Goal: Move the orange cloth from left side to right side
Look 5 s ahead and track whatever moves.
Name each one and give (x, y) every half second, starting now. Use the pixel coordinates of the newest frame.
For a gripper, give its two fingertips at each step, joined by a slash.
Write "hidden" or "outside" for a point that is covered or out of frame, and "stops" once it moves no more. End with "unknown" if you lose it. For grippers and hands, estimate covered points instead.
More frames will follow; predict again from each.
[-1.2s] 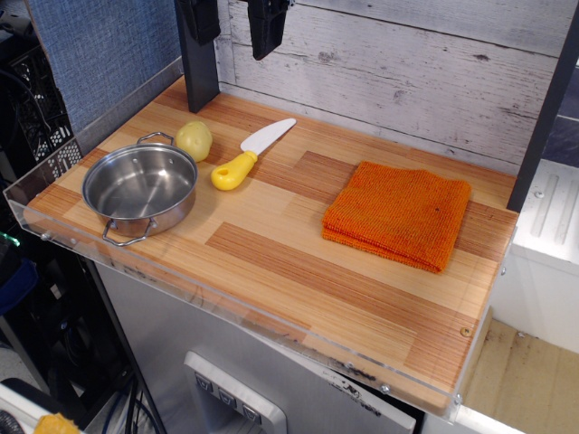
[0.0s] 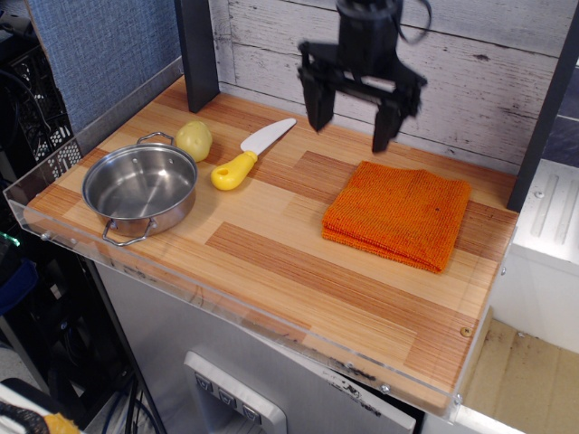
orange cloth: (398, 215) (398, 215) (398, 215) (398, 215) (397, 217) (391, 222) (376, 246) (368, 269) (358, 287) (344, 303) (334, 284)
black robot gripper: (318, 130)/(378, 152) (341, 168)/(403, 191) (350, 195)/(412, 218) (351, 211)/(410, 234) (351, 216)/(408, 240) (345, 222)/(402, 246) (328, 244)/(387, 269) (319, 264)/(378, 292) (308, 281)/(367, 313) (292, 299)/(352, 332) (288, 251)/(352, 281)

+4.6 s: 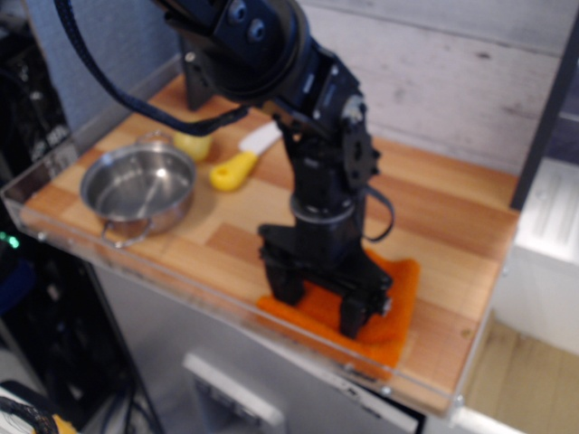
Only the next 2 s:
orange cloth: (341, 307) (333, 279) (340, 257) (351, 293) (353, 307)
black robot gripper: (289, 303)/(349, 336) (288, 238)/(352, 267) (287, 190)/(355, 217) (273, 154)/(341, 177) (257, 106)/(325, 127)

